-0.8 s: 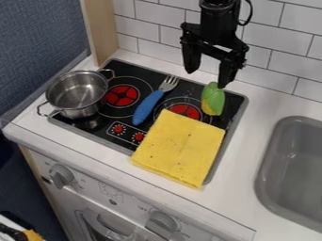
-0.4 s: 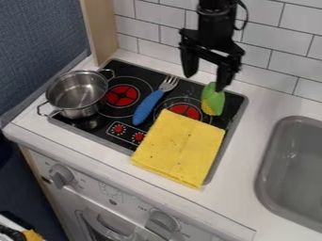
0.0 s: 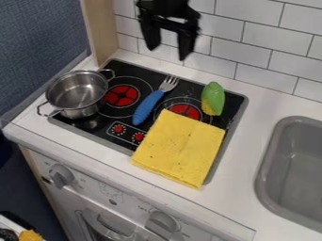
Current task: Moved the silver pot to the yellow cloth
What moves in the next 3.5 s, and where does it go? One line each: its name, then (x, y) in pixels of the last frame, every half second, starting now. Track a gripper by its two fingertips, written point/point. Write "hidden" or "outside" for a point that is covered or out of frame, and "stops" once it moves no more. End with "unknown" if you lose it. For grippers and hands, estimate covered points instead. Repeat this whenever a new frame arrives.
silver pot: (77, 94) (77, 94) (77, 94) (77, 94) (78, 91) (106, 74) (152, 107) (174, 130)
black robot gripper: (152, 49)/(182, 60) (106, 72)/(139, 75) (89, 91)/(118, 101) (92, 100)/(108, 112) (96, 100)/(103, 109) (129, 85)/(135, 93) (173, 125)/(178, 133) (192, 156)/(198, 166)

